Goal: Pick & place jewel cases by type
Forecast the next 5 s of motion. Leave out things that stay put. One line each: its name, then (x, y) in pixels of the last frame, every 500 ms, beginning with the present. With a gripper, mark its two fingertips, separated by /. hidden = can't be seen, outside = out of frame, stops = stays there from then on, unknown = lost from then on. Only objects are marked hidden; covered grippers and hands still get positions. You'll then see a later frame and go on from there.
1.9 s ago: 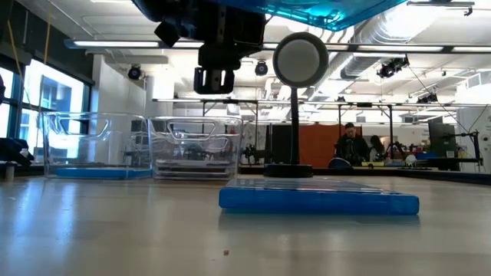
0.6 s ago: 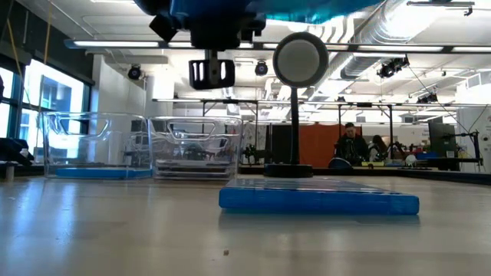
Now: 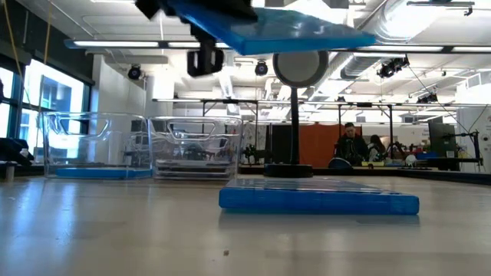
blue translucent disc case: (265, 27) (181, 37) (144, 86) (128, 121) (127, 135) (121, 143) (111, 152) (108, 161) (106, 166) stops
blue translucent disc case: (311, 195) (311, 195) (311, 195) (311, 195) (311, 195) (311, 195) (311, 195) (311, 195) (311, 195) (311, 195) (285, 196)
robot's left gripper: (255, 4)/(255, 2) (177, 24)/(178, 23) (129, 73)/(130, 73) (128, 116)/(129, 116) (131, 127)/(134, 126) (118, 134)/(133, 125) (94, 119)/(114, 115) (146, 58)/(156, 41) (166, 68)/(170, 53) (192, 147)/(199, 142) (192, 180)/(213, 162)
robot's right gripper: outside (476, 2)/outside (469, 33)/(444, 23) (475, 35)/(449, 26) (475, 40)/(450, 31) (476, 41)/(450, 32) (470, 50)/(446, 40) (444, 53)/(437, 56) (418, 131)/(408, 136) (392, 194)/(384, 190) (371, 205)/(367, 202)

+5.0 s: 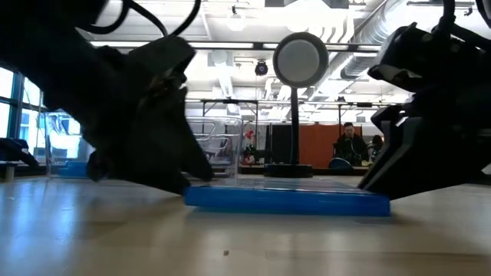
blue translucent disc case: (285, 196) (283, 198) (296, 185) (282, 202) (290, 198) (292, 202) (273, 211) (263, 210) (259, 191) (246, 159) (228, 148)
robot's left gripper: (192, 180)/(213, 162) (202, 190)/(226, 162) (204, 137)/(219, 93) (206, 152)/(222, 115) (219, 135)/(235, 93) (215, 136)/(226, 93) (194, 150)/(194, 111) (196, 150)/(197, 113) (180, 158)/(177, 116) (182, 165)/(178, 126) (195, 167)/(196, 128)
robot's right gripper: (371, 205)/(367, 202) (370, 207)/(367, 205) (382, 207)/(375, 205) (399, 200)/(379, 204) (383, 202)/(367, 205) (364, 214)/(355, 215) (347, 195)/(338, 198) (347, 192)/(339, 195) (356, 161)/(342, 171) (343, 115)/(332, 135) (345, 88)/(338, 120)

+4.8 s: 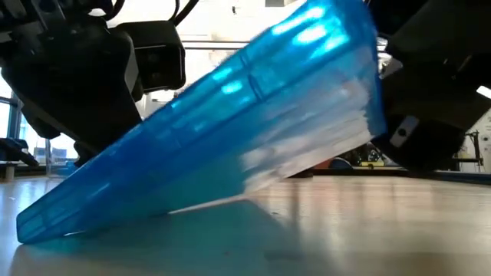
blue translucent disc case: (226, 138) (230, 162) (235, 187) (236, 197) (236, 199) (244, 210) (252, 221) (253, 222) (253, 222) (243, 223) (240, 227)
robot's left gripper: (194, 167)/(194, 126) (197, 167)/(198, 127) (183, 186)/(199, 154) (124, 229)/(149, 197) (133, 231)/(157, 201) (160, 221)/(181, 199) (167, 218)/(188, 197) (139, 206)/(141, 184) (71, 205)/(57, 187) (54, 201)/outside (102, 202)/(53, 202)
robot's right gripper: (340, 81)/(330, 111) (364, 152)/(361, 176) (358, 159)/(359, 183) (363, 154)/(360, 178) (373, 138)/(368, 166) (466, 141)/(447, 194) outside/(465, 193) (431, 185)/(411, 177) (415, 210)/(386, 200) (395, 204)/(372, 198) (383, 207)/(364, 203)

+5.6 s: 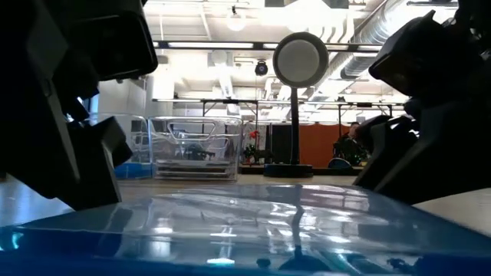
blue translucent disc case: (249, 238) (234, 162) (177, 119) (130, 113) (171, 143) (263, 213) (320, 245) (345, 249) (345, 249) (338, 249) (316, 244)
robot's left gripper: (160, 183)/(140, 142) (171, 189)/(154, 169) (188, 183)/(178, 165) (229, 157)/(228, 129) (226, 158)/(228, 128) (240, 145)/(247, 111) (246, 131)/(251, 88) (166, 178)/(132, 137) (138, 182)/(95, 158) (179, 179)/(200, 128) (136, 256)/(161, 222)
robot's right gripper: (368, 196)/(351, 194) (355, 161)/(338, 166) (331, 84)/(317, 100) (290, 63)/(281, 82) (283, 53)/(277, 78) (274, 25)/(273, 63) (372, 29)/(348, 76) outside outside outside outside

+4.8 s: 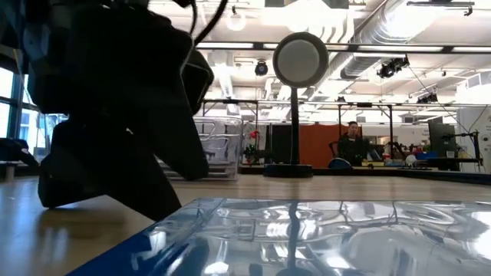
blue translucent disc case: hidden hidden (106, 166) (106, 166) (106, 166) (106, 166) (106, 166) (106, 166) (103, 166) (97, 166) (95, 166)
blue translucent disc case: (331, 248) (298, 238) (277, 163) (271, 137) (246, 78) (155, 49) (126, 69) (124, 88) (120, 106) (115, 126) (115, 129)
clear plastic bin: (100, 146) (100, 146) (100, 146) (100, 146) (100, 146) (100, 146) (100, 146) (100, 146) (97, 145) (90, 145) (87, 144)
blue translucent disc case: hidden hidden (103, 173) (103, 173) (103, 173) (103, 173) (103, 173) (103, 173) (100, 173) (94, 173) (91, 173)
robot's left gripper: (170, 206)/(194, 161) (130, 271)/(156, 235) (246, 143)/(260, 63) (296, 108)/(305, 69) (243, 29)/(244, 22) (154, 39)/(155, 38) (123, 56)/(124, 55) (123, 79)/(123, 79) (117, 96)/(117, 97) (116, 115)/(116, 117) (111, 109)/(107, 114)
robot's right gripper: outside outside outside outside outside outside outside/(482, 186) outside/(472, 183) outside/(463, 180) (487, 182)/(448, 181) outside/(453, 183)

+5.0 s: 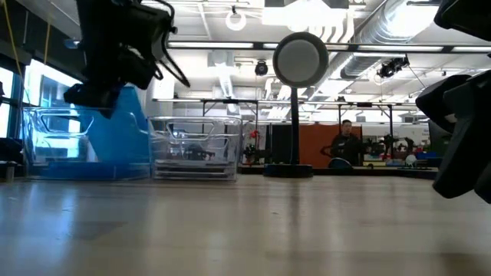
blue translucent disc case: (115, 129) (112, 129) (103, 137) (95, 159) stops
robot's left gripper: (111, 108)/(107, 113) (113, 107)/(109, 110) (101, 108)/(90, 112) (99, 89)/(93, 82) outside outside outside outside outside outside outside
robot's right gripper: outside/(453, 183) outside/(454, 184) outside/(455, 187) outside/(457, 188) (426, 116)/(402, 127) outside outside outside outside outside outside

